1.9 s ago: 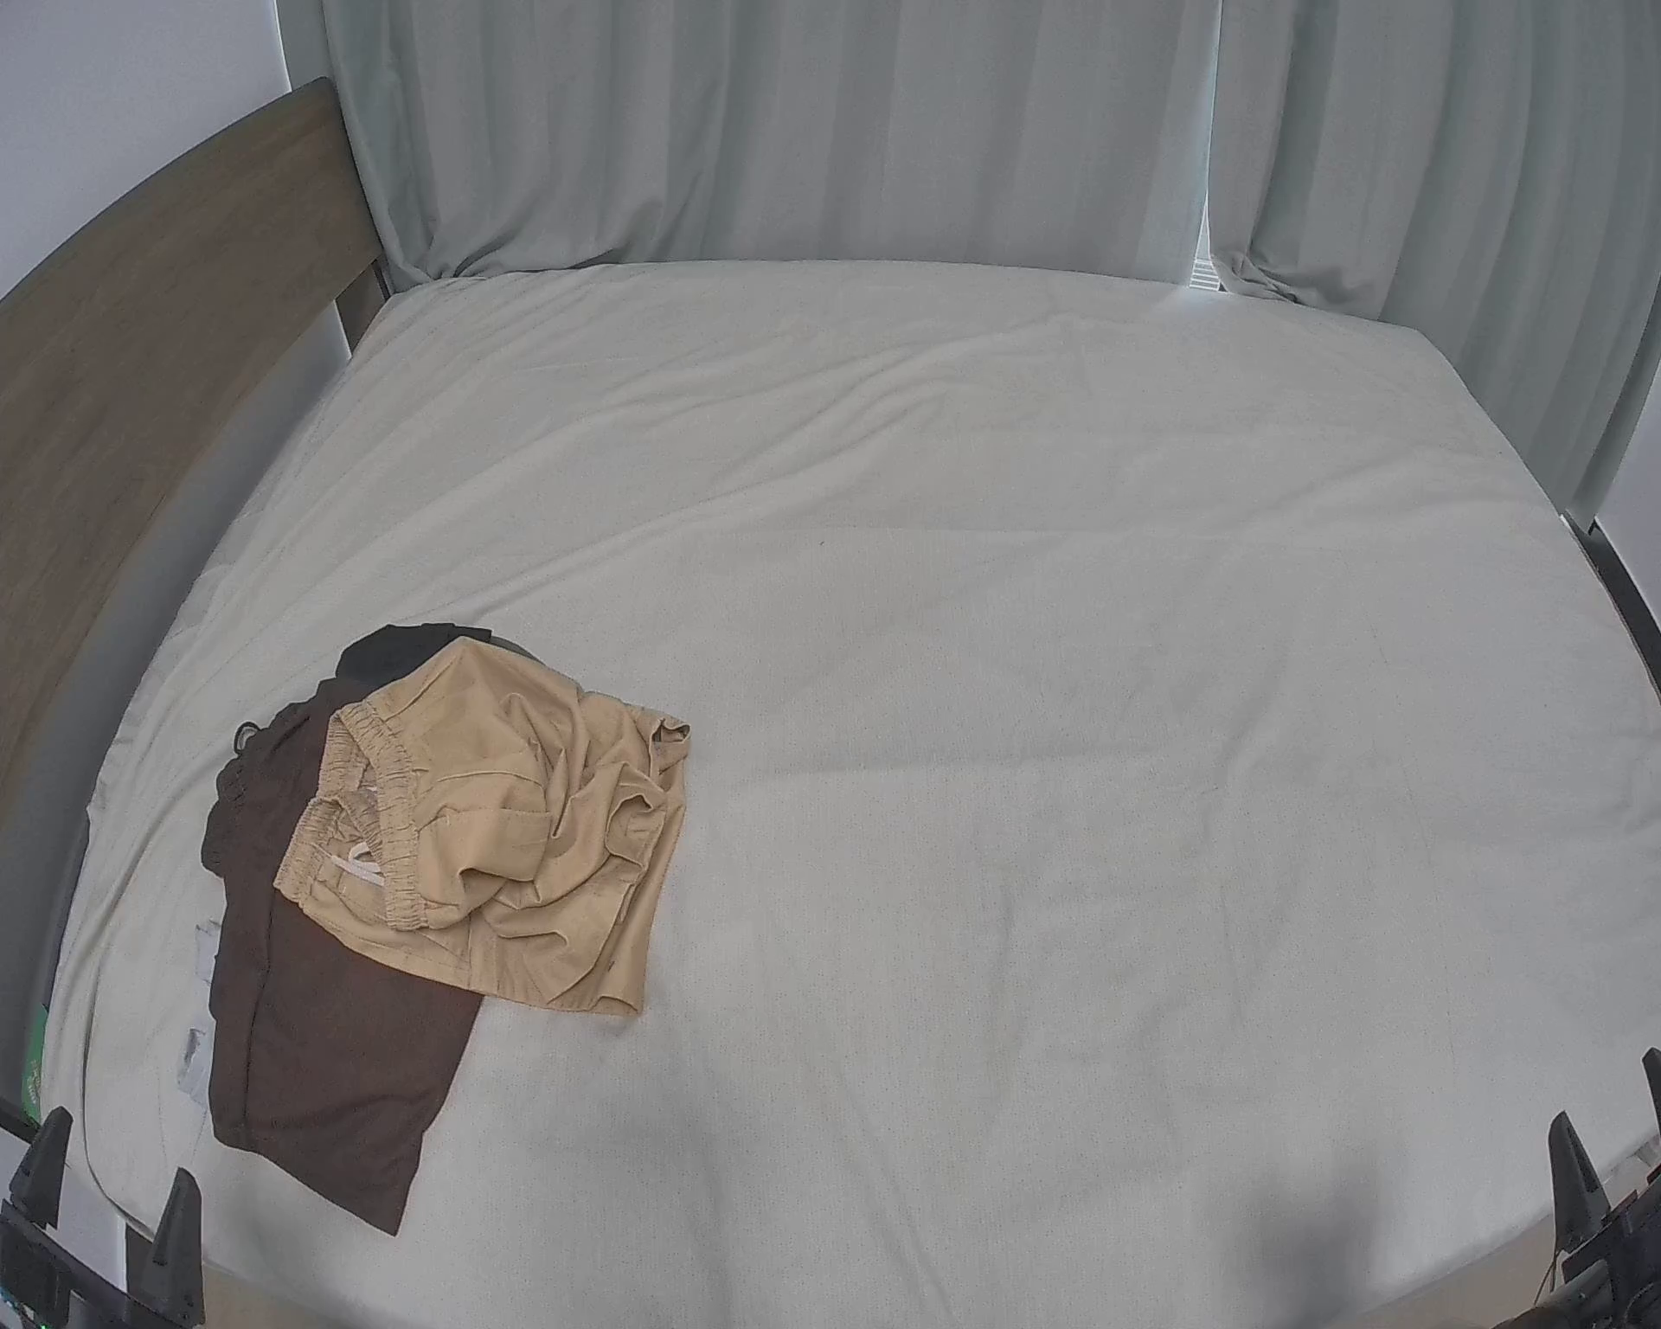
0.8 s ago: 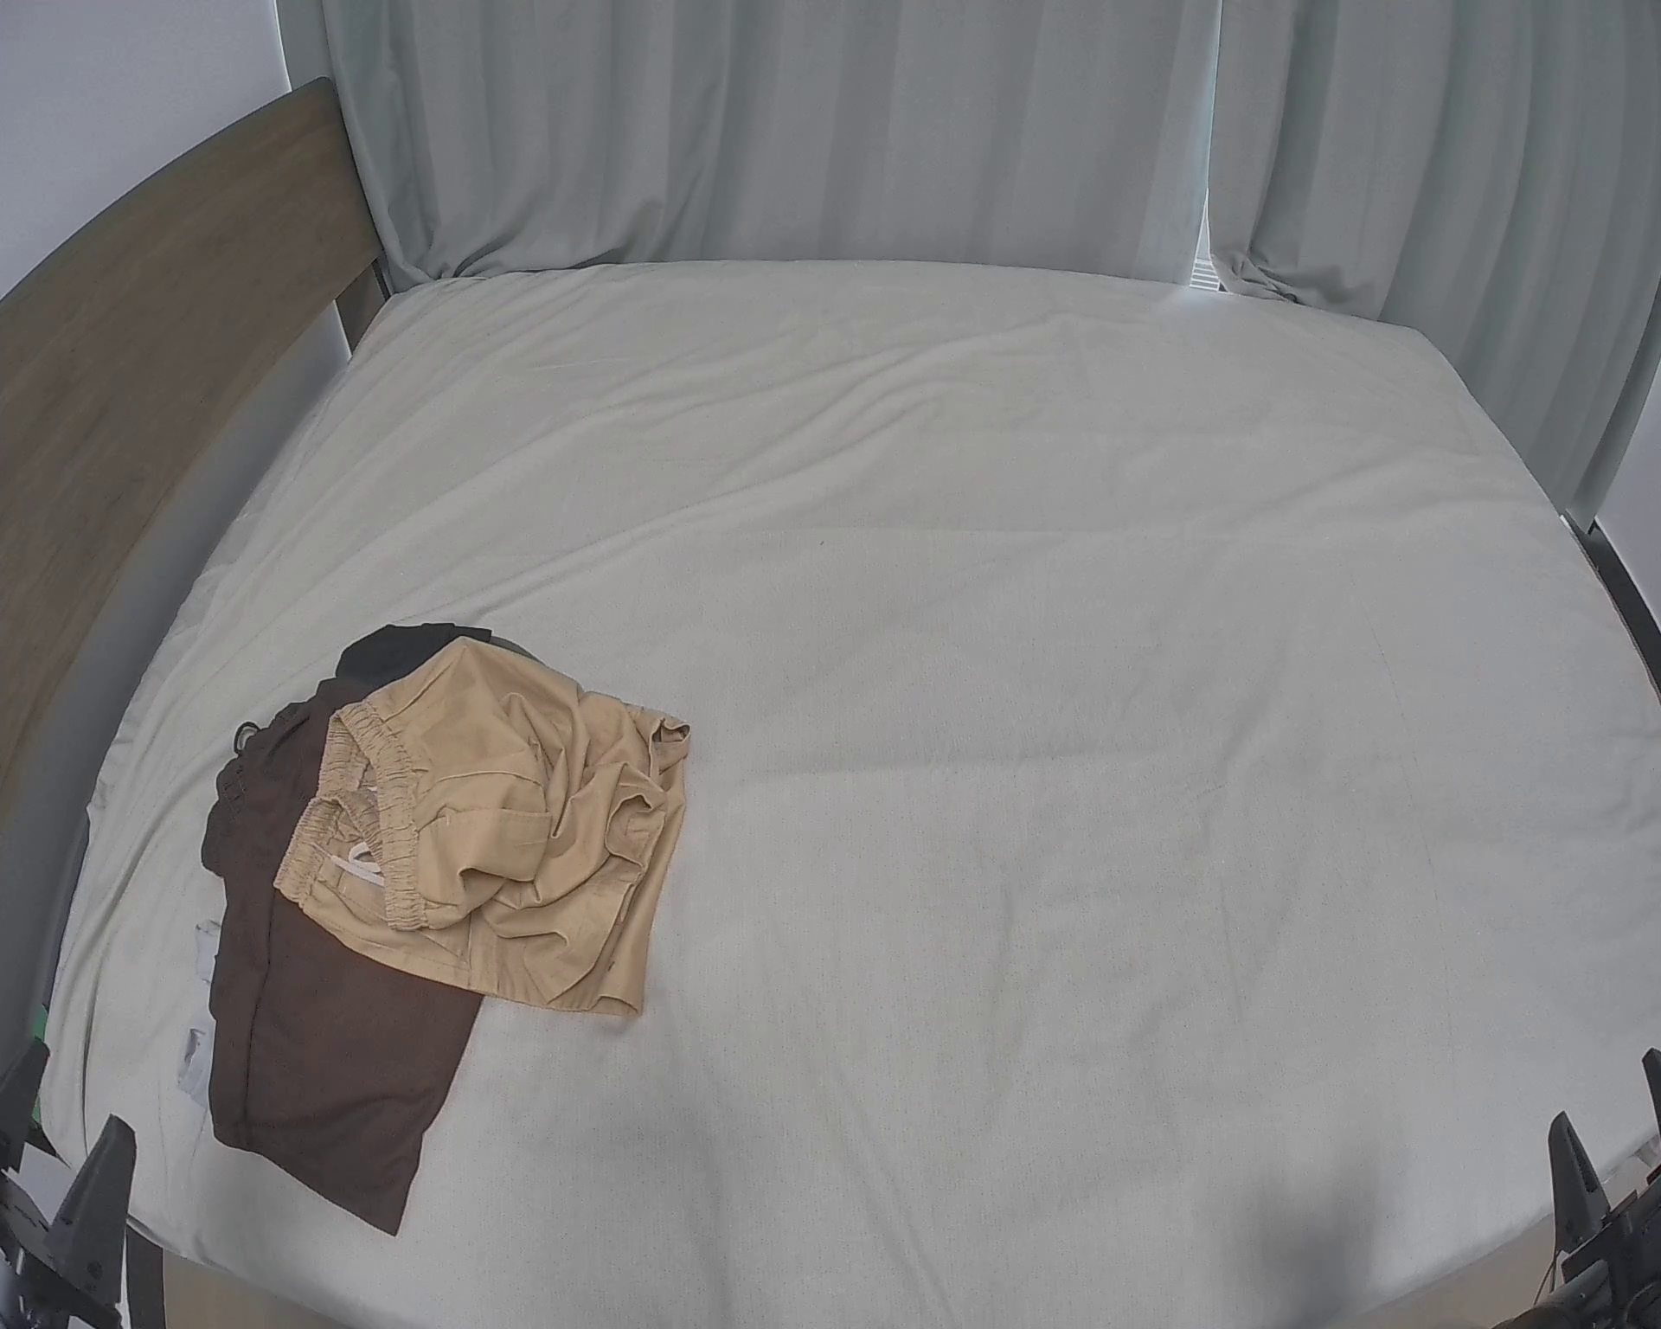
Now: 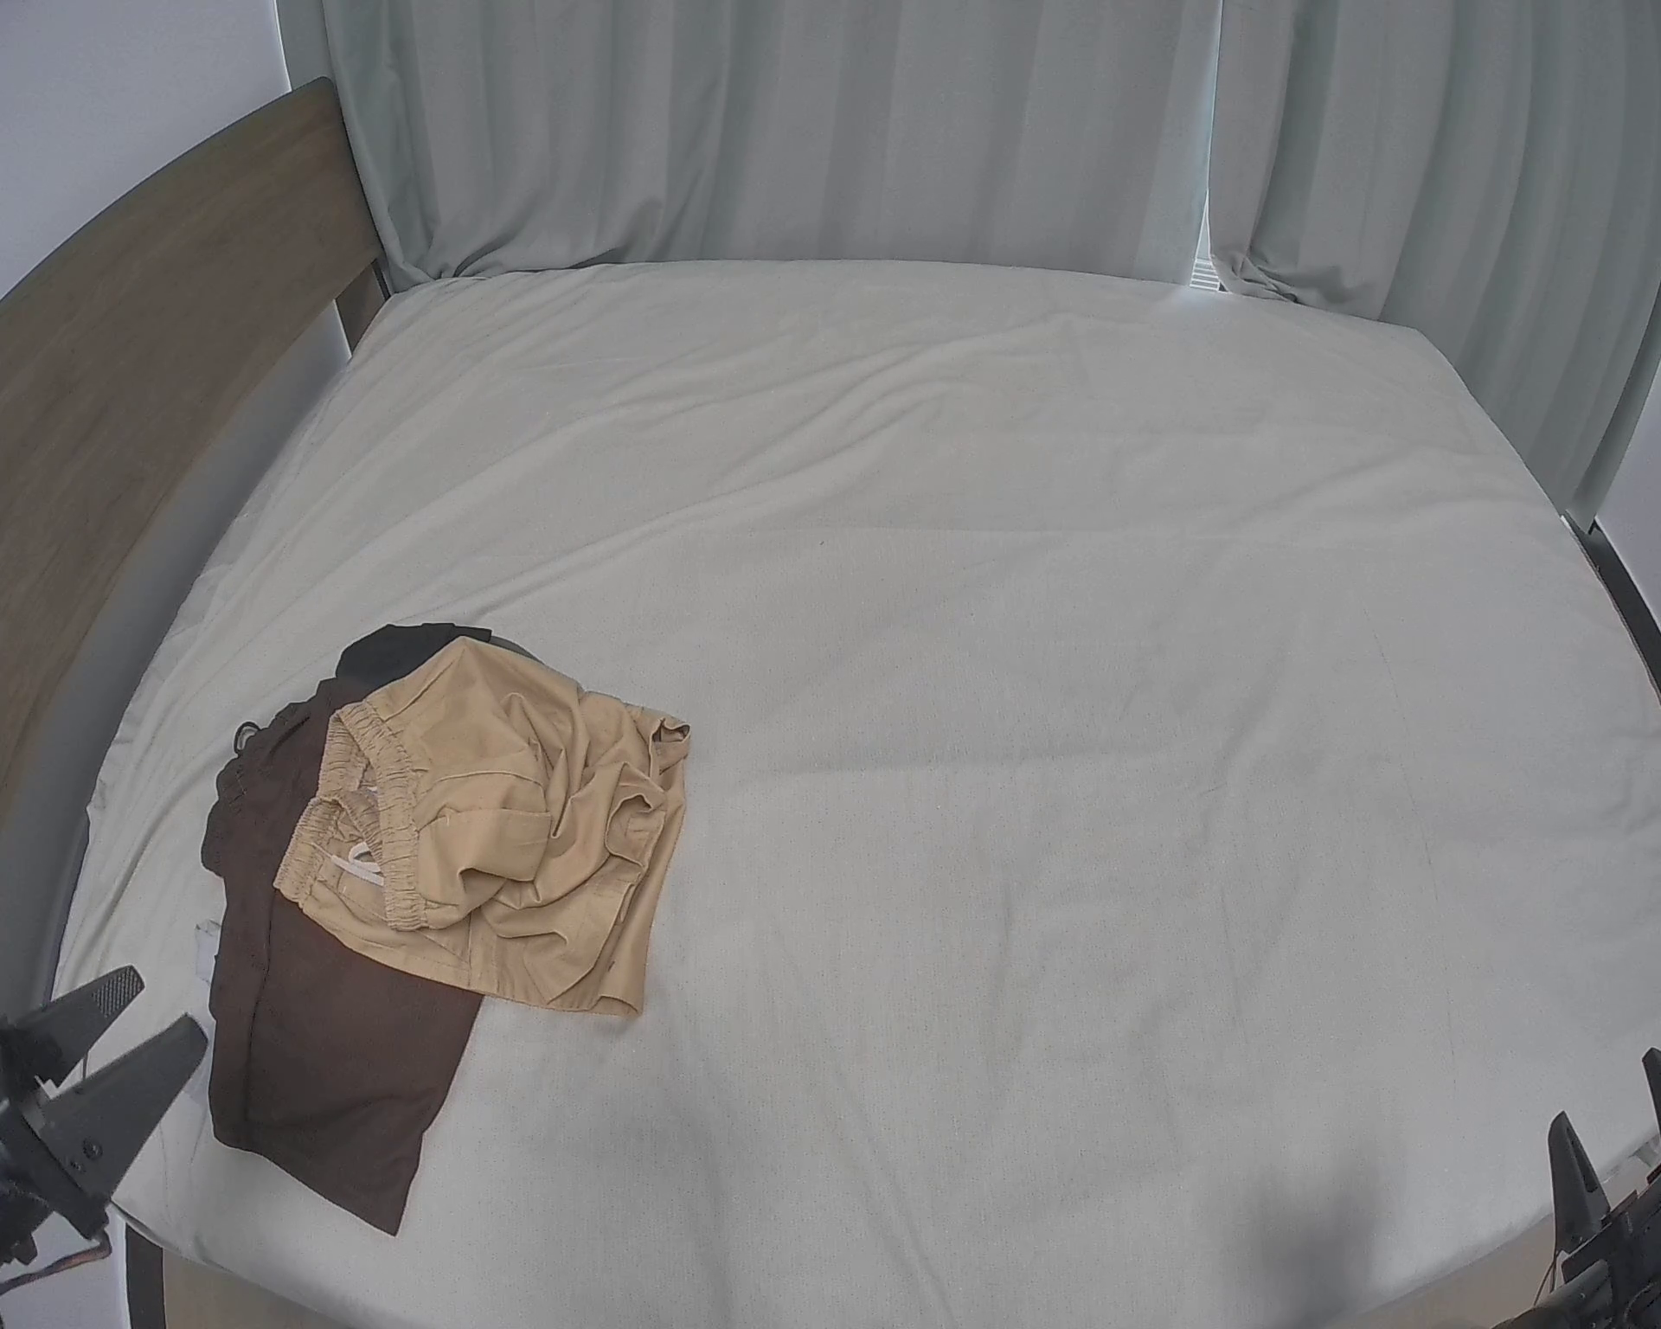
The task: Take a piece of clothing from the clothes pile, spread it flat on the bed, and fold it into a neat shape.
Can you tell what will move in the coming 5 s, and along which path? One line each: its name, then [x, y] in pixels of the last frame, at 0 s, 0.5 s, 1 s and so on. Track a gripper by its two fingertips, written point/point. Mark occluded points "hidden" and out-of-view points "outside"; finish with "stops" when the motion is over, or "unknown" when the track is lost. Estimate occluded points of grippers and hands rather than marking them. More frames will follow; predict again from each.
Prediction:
robot's left gripper: [137, 978]/[195, 1031] [210, 897]/[280, 900] [245, 862]/[308, 843] [267, 833]/[334, 801] [309, 816]/[377, 780] [325, 831]/[393, 794] [342, 834]/[409, 800] [364, 844]/[430, 814] [399, 833]/[463, 801] [432, 810]/[494, 778] [447, 809]/[509, 777]

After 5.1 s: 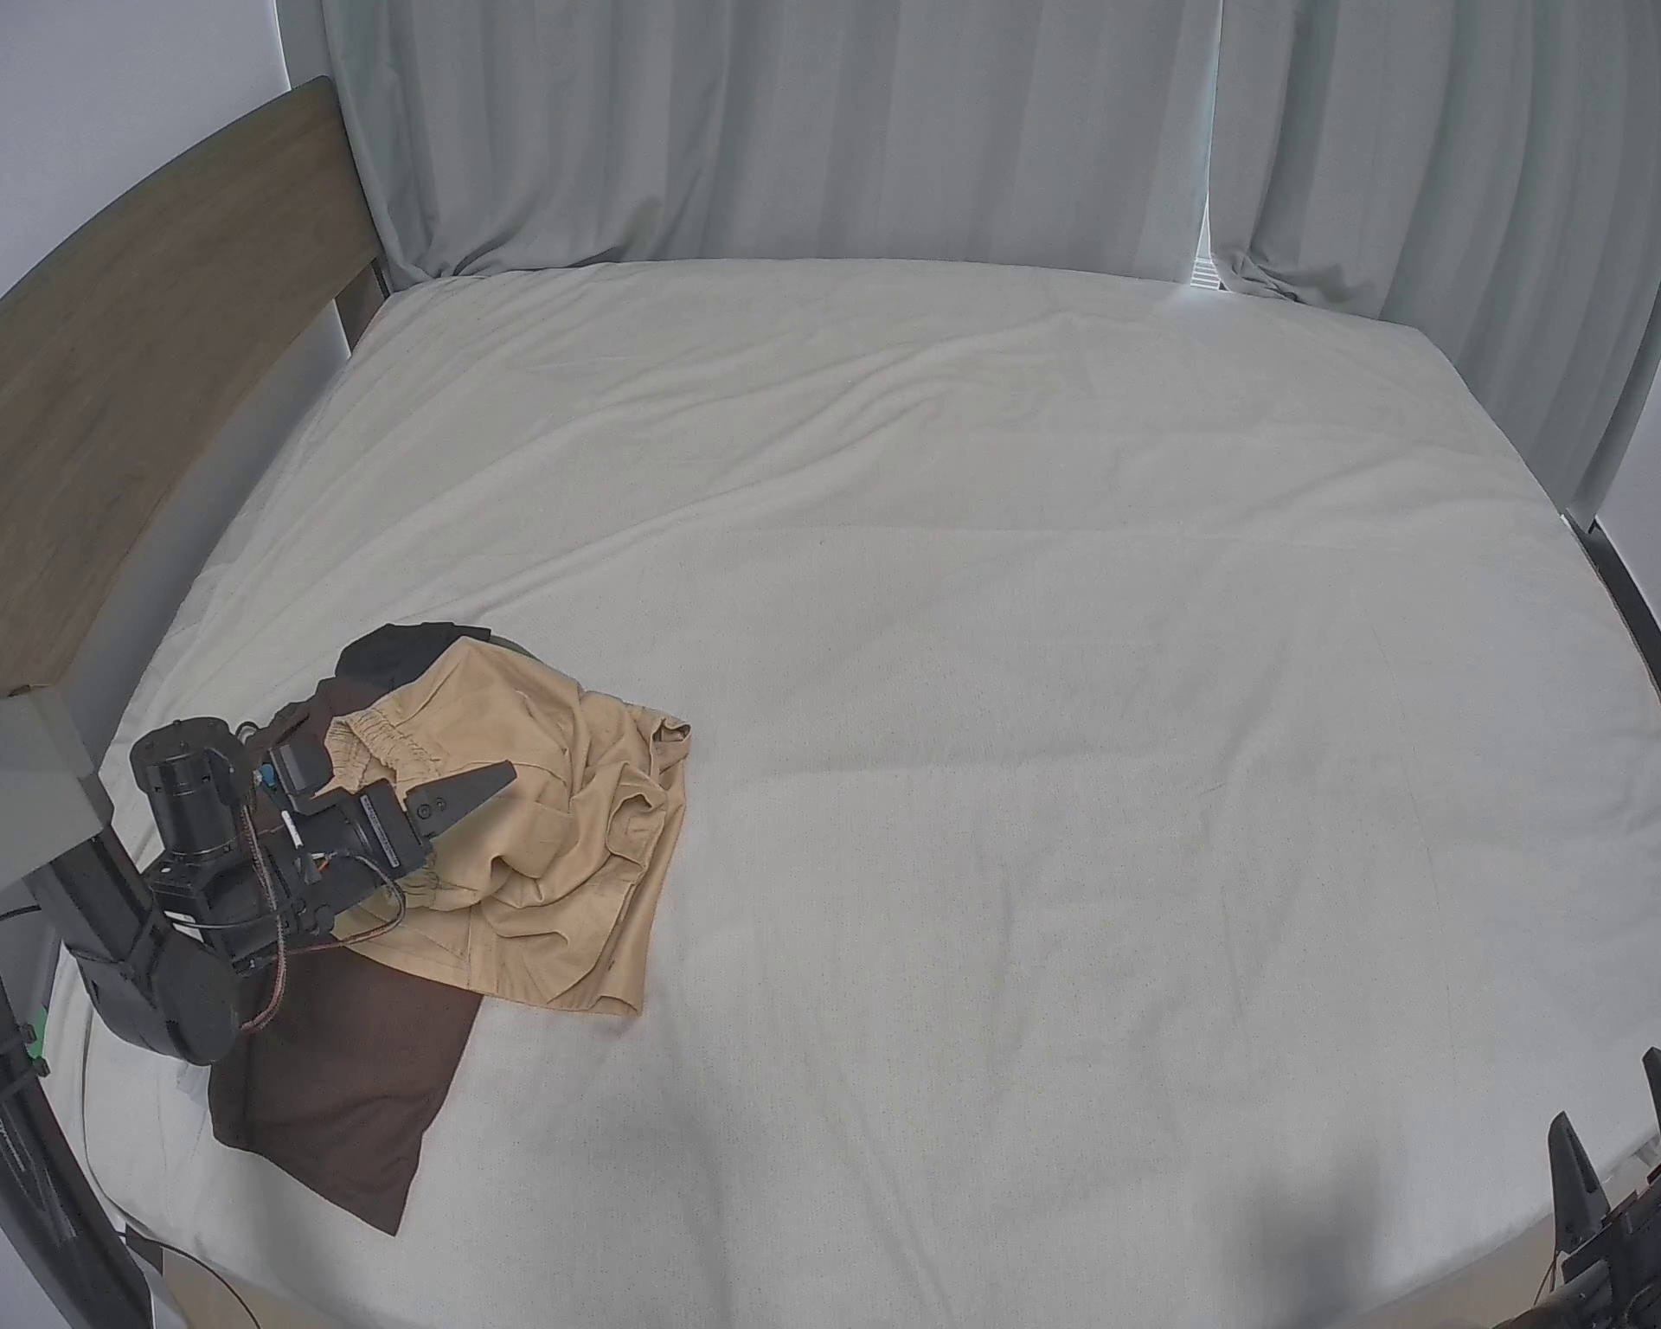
tan drawstring shorts: [503, 828] [503, 827] [505, 823] [507, 822] [510, 826] [517, 826] [531, 818] [557, 805] [625, 825] [728, 862] [860, 859]
robot's left gripper: [449, 807]/[510, 775] [476, 797]/[493, 789] [471, 777]/[474, 774] [433, 751]/[436, 749] [408, 746]/[410, 744] [416, 698]/[417, 694] [434, 656]/[436, 651] [489, 584]/[490, 576] [612, 586]/[614, 577] [799, 614]/[802, 604] [1039, 652]/[1044, 644]

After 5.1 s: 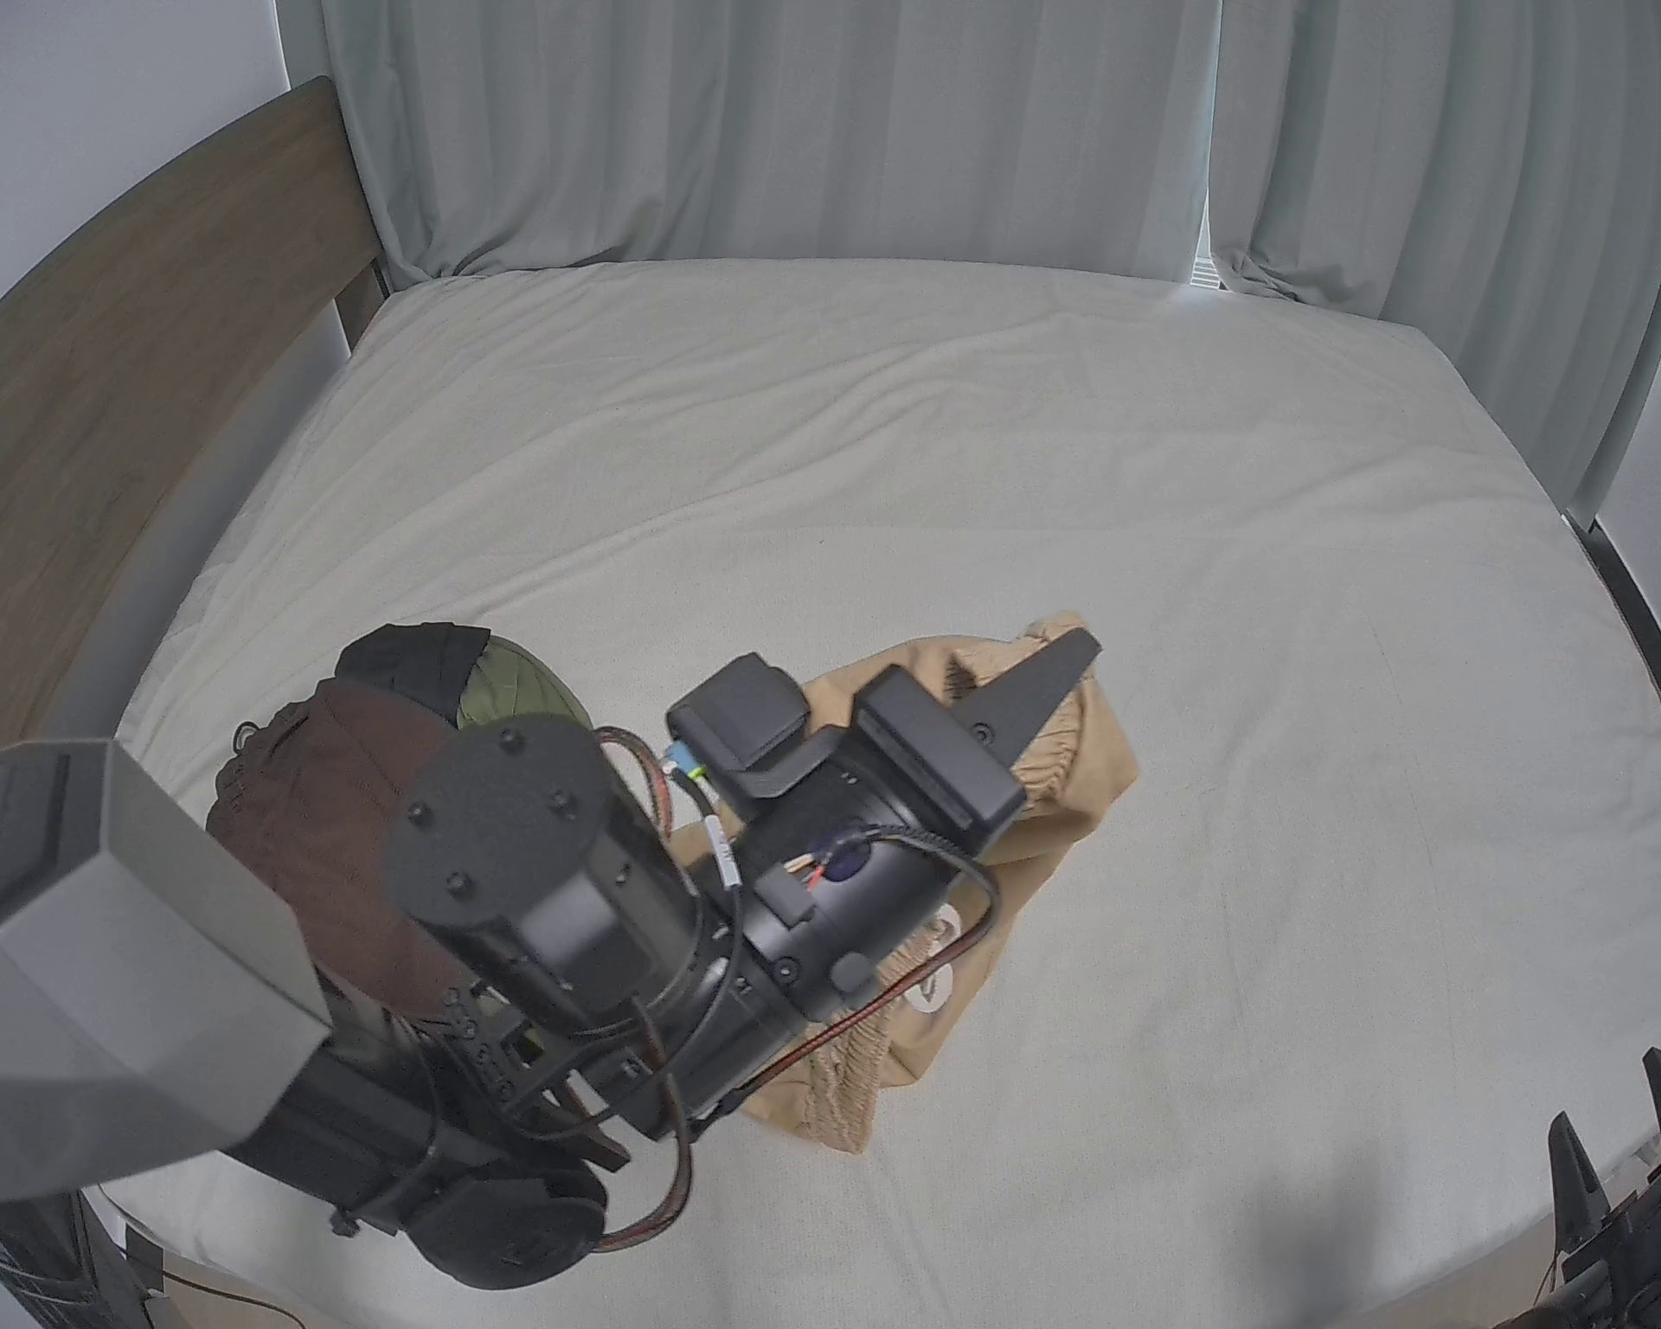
tan drawstring shorts: [888, 857] [1095, 883] [1194, 877] [1051, 936] [953, 974] [921, 981] [885, 983] [859, 989] stops
robot's left gripper: [1080, 657]/[1085, 648] [1318, 621]/[1324, 612] [1369, 341]/[1372, 322] [958, 638]/[963, 633] [837, 791]/[843, 790] [714, 784]/[719, 785] [600, 799]/[606, 803] [550, 824]/[555, 829] [541, 828]/[546, 832] stops
robot's right gripper: [1561, 1115]/[1649, 1052] [1561, 1115]/[1649, 1052] [1561, 1114]/[1649, 1052] [1561, 1115]/[1649, 1052] [1561, 1115]/[1649, 1053] [1561, 1115]/[1649, 1052] [1561, 1115]/[1649, 1052] [1562, 1114]/[1650, 1052] [1562, 1114]/[1649, 1052] [1582, 1096]/outside outside

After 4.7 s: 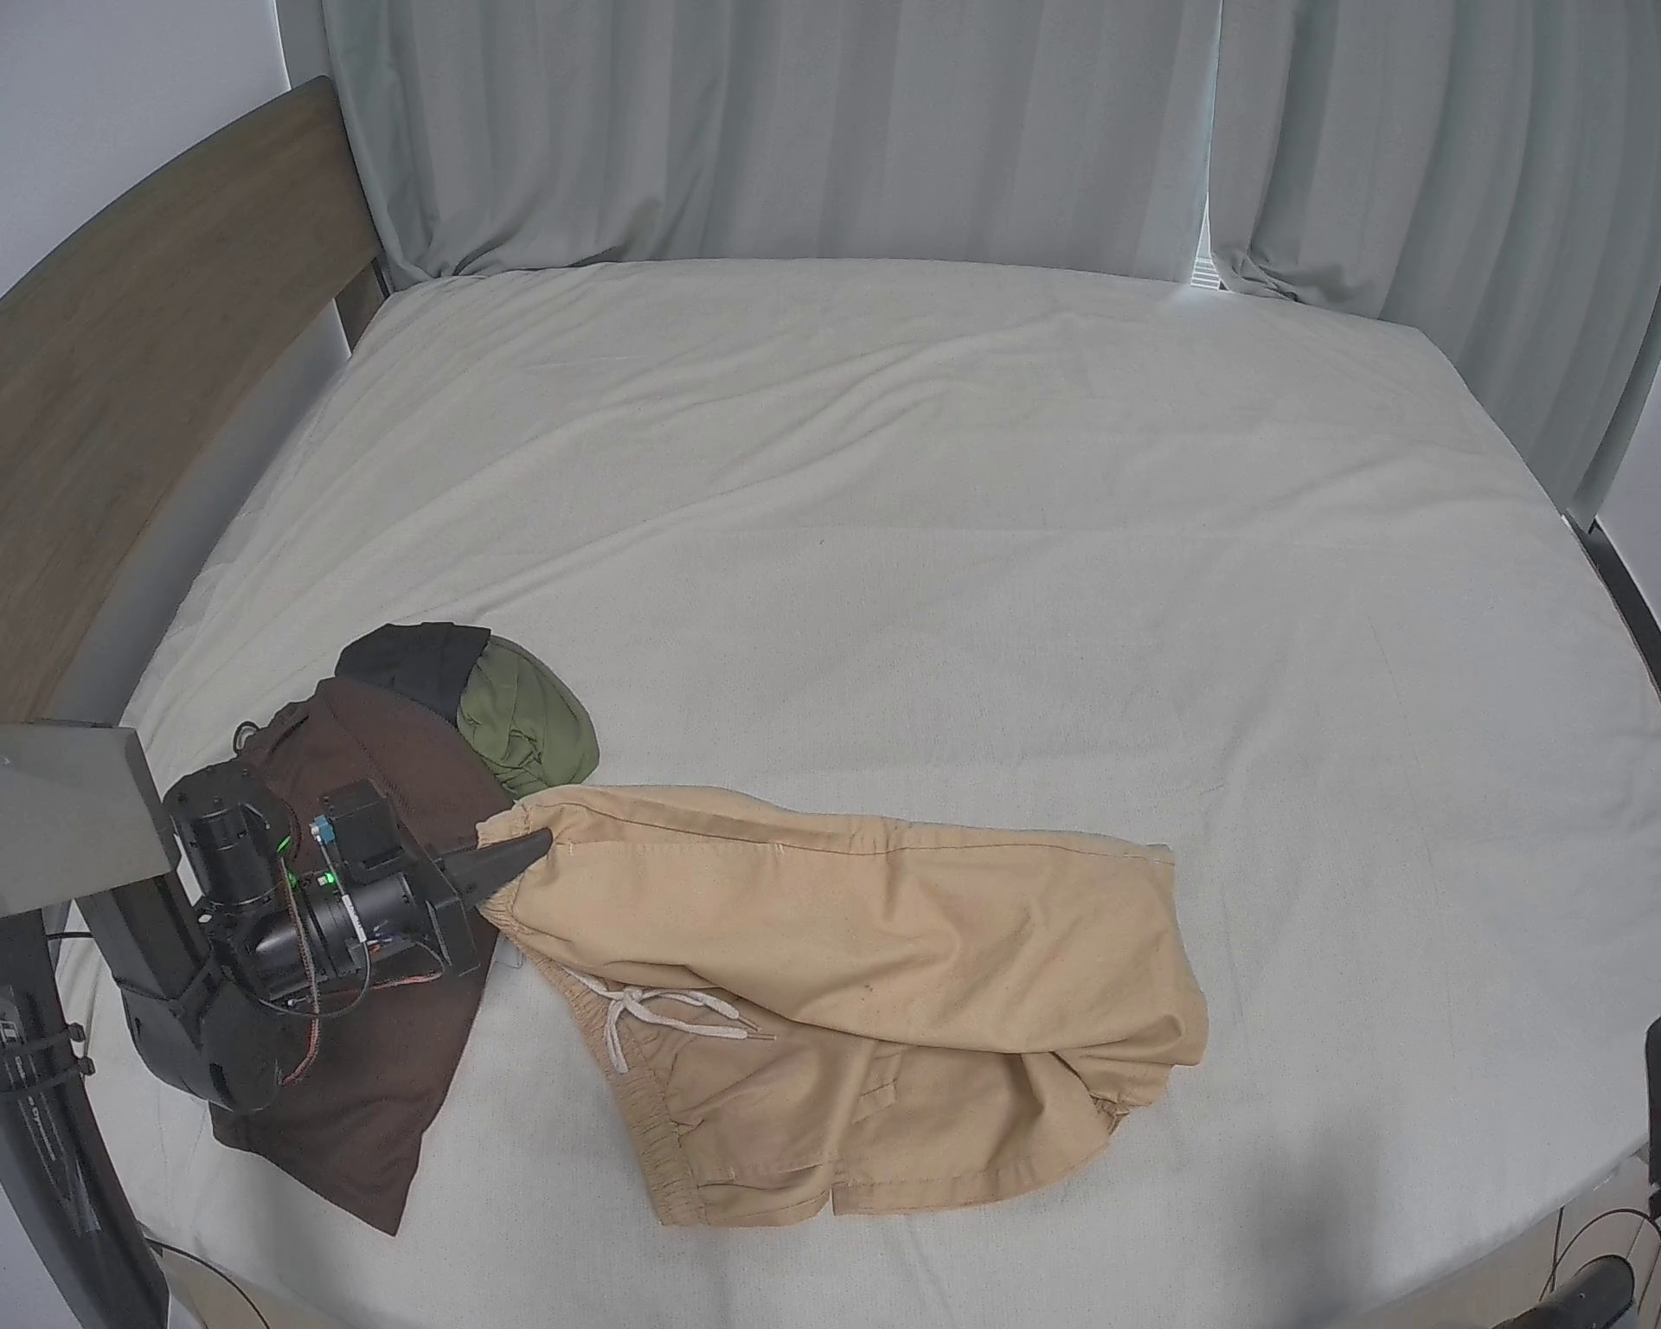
robot's right gripper: [1657, 1022]/outside outside [1595, 816]/outside [1526, 807]/[1603, 754] [1483, 811]/[1540, 777] [1427, 793]/[1482, 777] [1362, 823]/[1416, 816] [1303, 781]/[1352, 799] [1231, 820]/[1283, 840] [1175, 846]/[1226, 867] [1139, 846]/[1184, 880]

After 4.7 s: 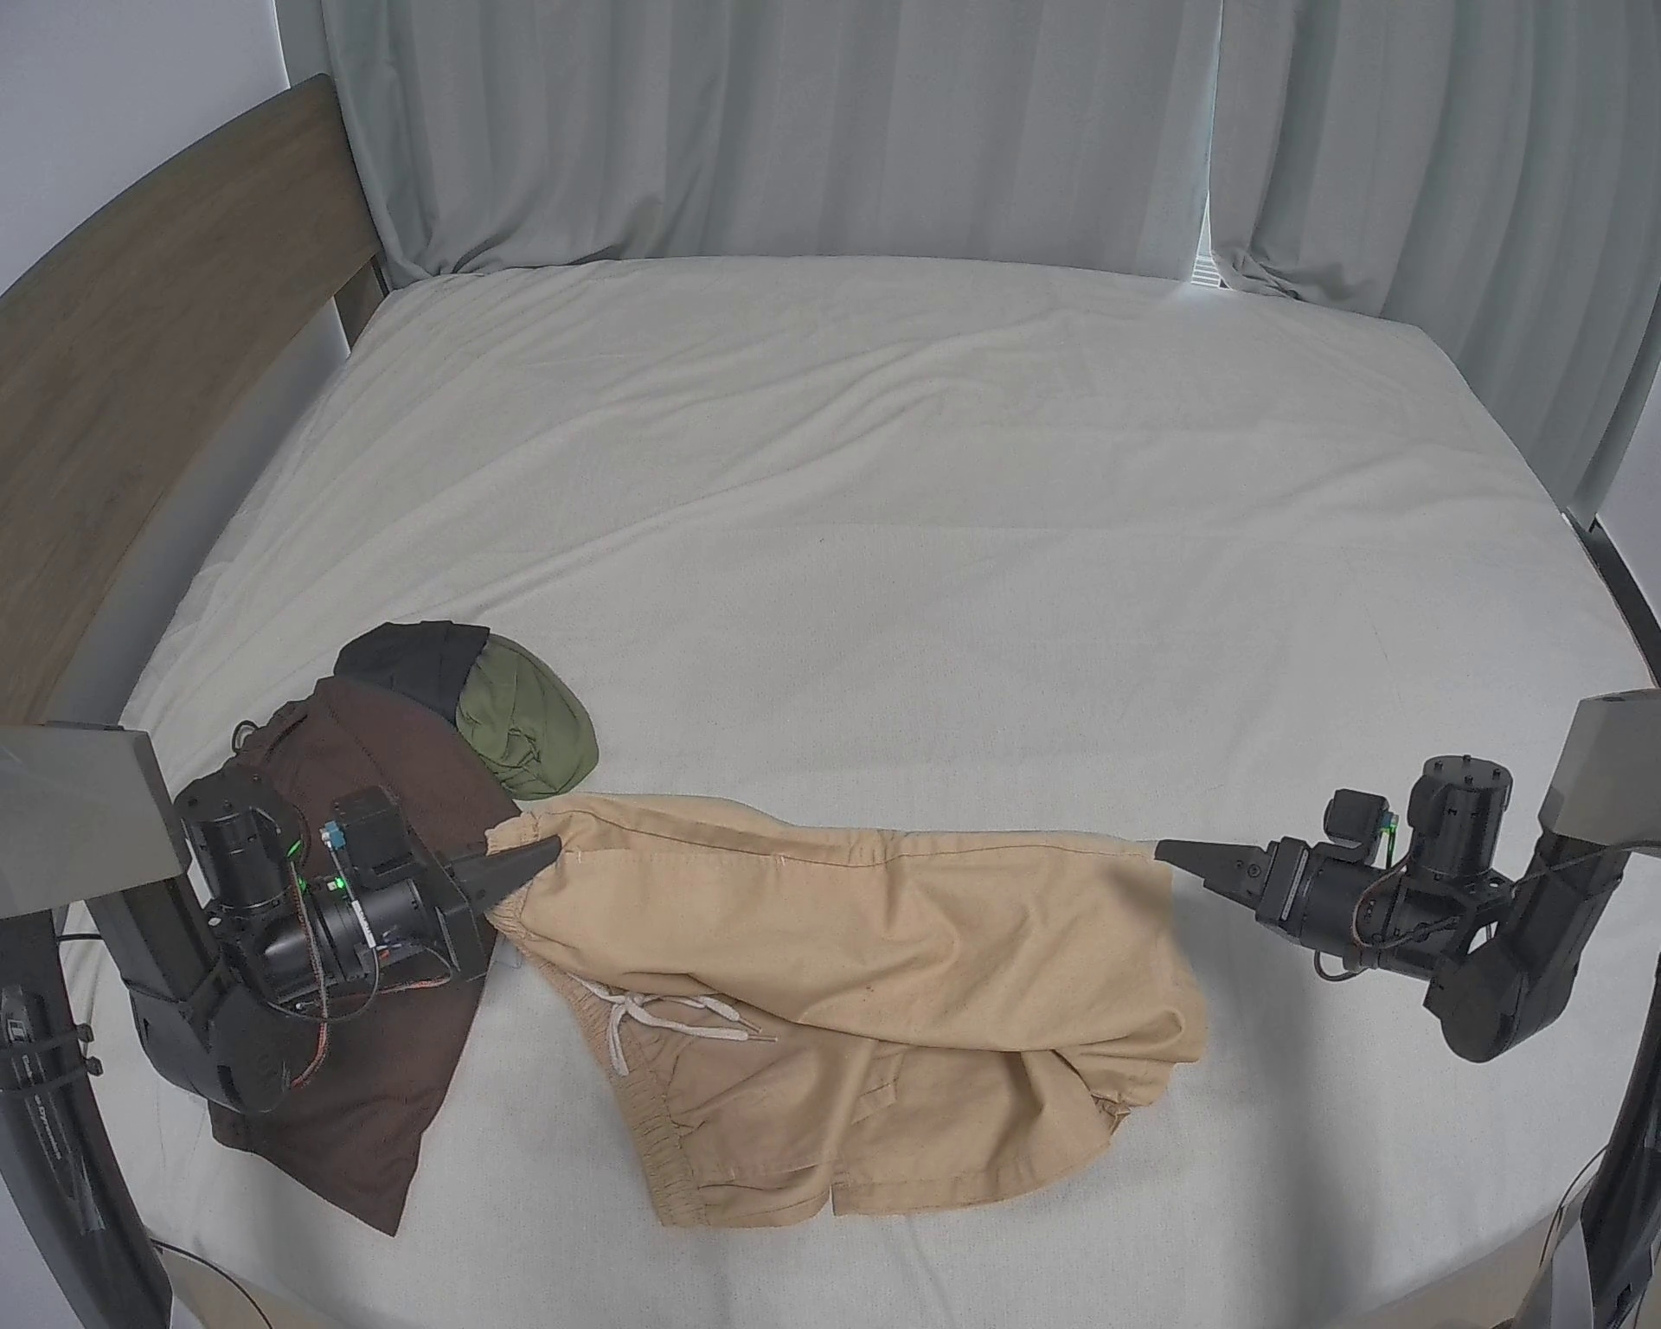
robot's right gripper: [1161, 846]/[1209, 875] [1123, 849]/[1166, 886] [1108, 865]/[1149, 898] [1154, 825]/[1183, 857] [1146, 839]/[1177, 872] [1128, 852]/[1155, 878] [1144, 881]/[1145, 882] [1110, 1030]/[1112, 1030] [1083, 1073]/[1110, 1062] [1084, 988]/[1134, 976] [1049, 1004]/[1099, 989]

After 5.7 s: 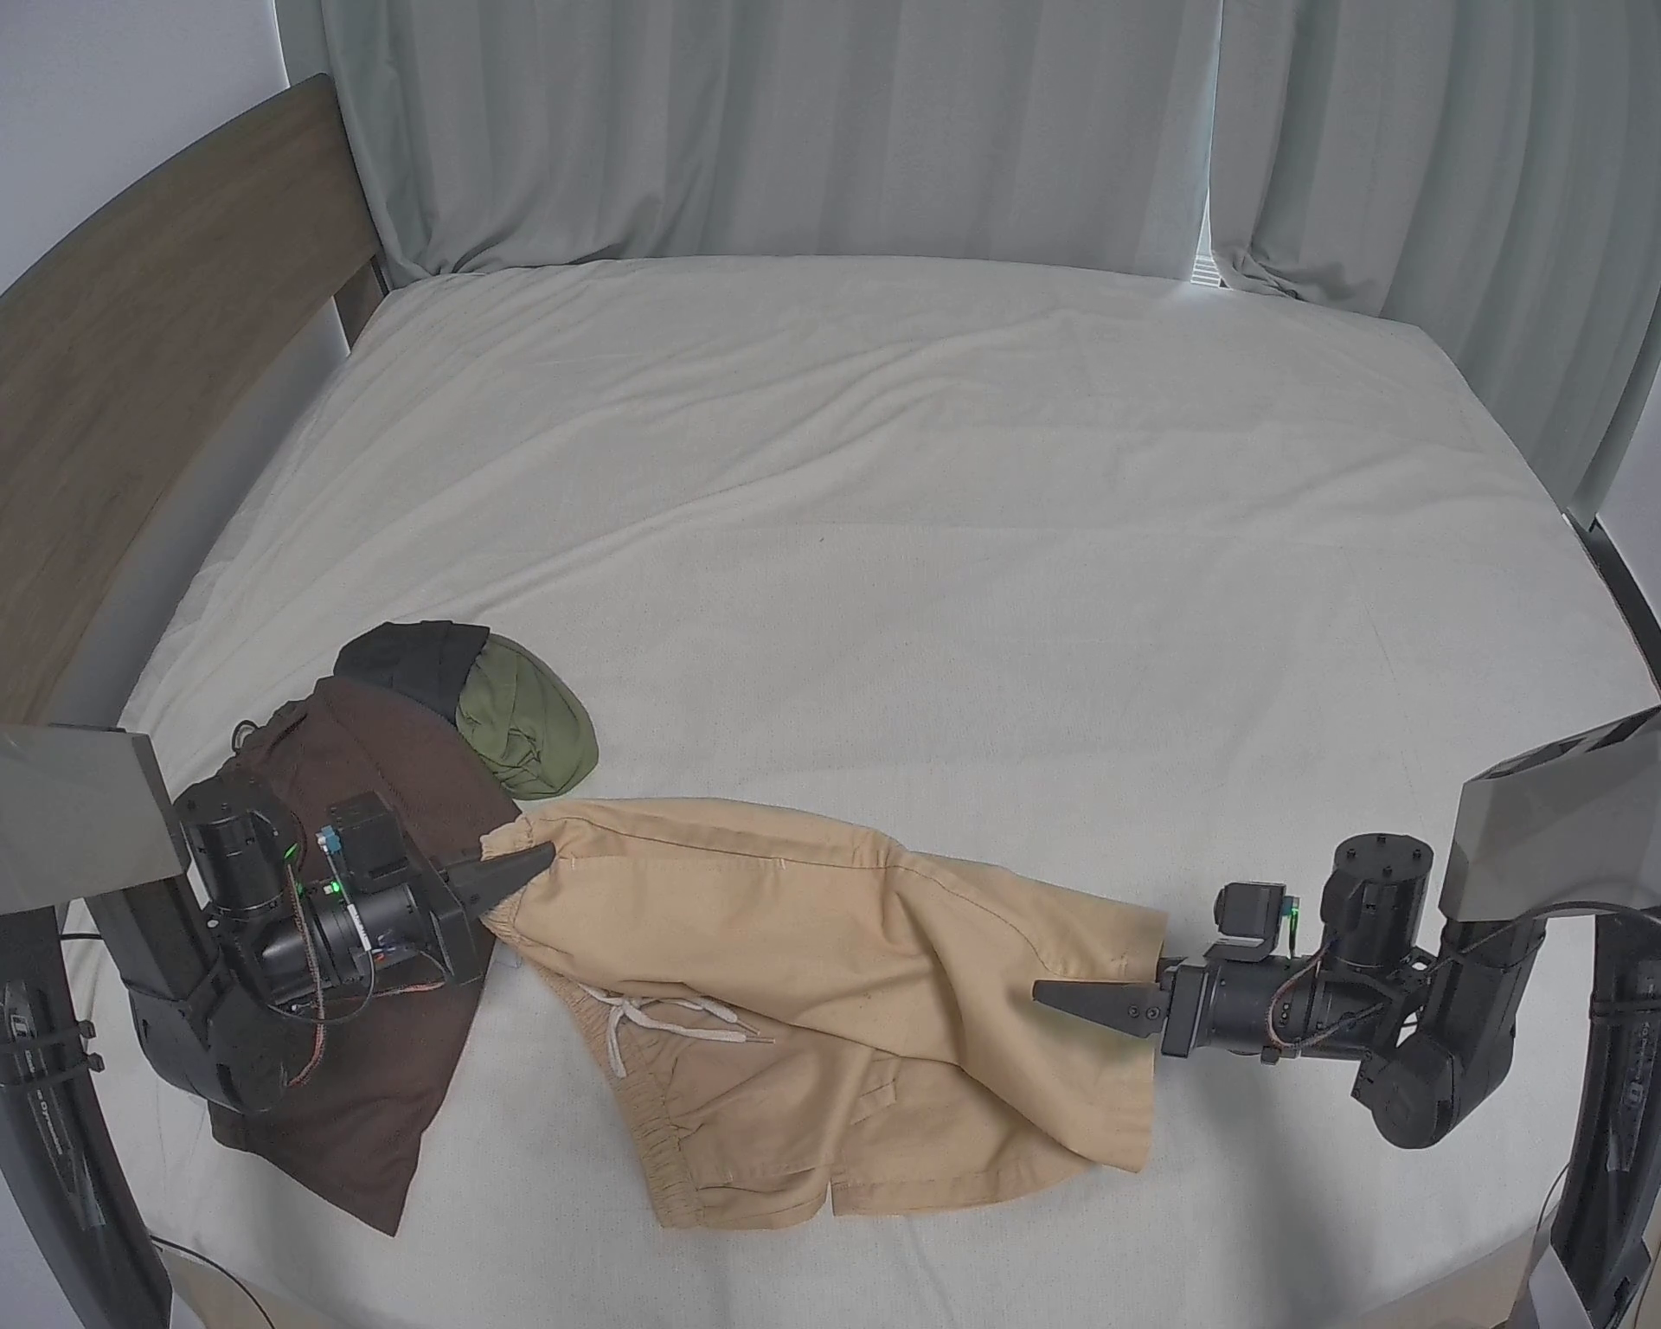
tan drawstring shorts: [833, 1002] [833, 1002] [833, 999] [833, 972] [833, 946] [829, 923] [829, 898] [840, 877] [849, 861] stops
robot's left gripper: [546, 848]/[551, 853] [546, 847]/[551, 852] [545, 840]/[550, 845] [544, 794]/[548, 799] [528, 742]/[532, 746] [510, 703]/[515, 707] [495, 679]/[500, 683] [492, 670]/[497, 675] stops
robot's right gripper: [1038, 985]/[1087, 962] [1062, 965]/[1073, 960] [1073, 957]/[1076, 956] [1092, 914]/[1095, 913] [1123, 865]/[1125, 864] [1142, 831]/[1144, 829] [1177, 771]/[1178, 769] [1214, 701]/[1216, 700] [1249, 645]/[1251, 645] [1270, 631]/[1272, 631] [1271, 630]/[1272, 630]

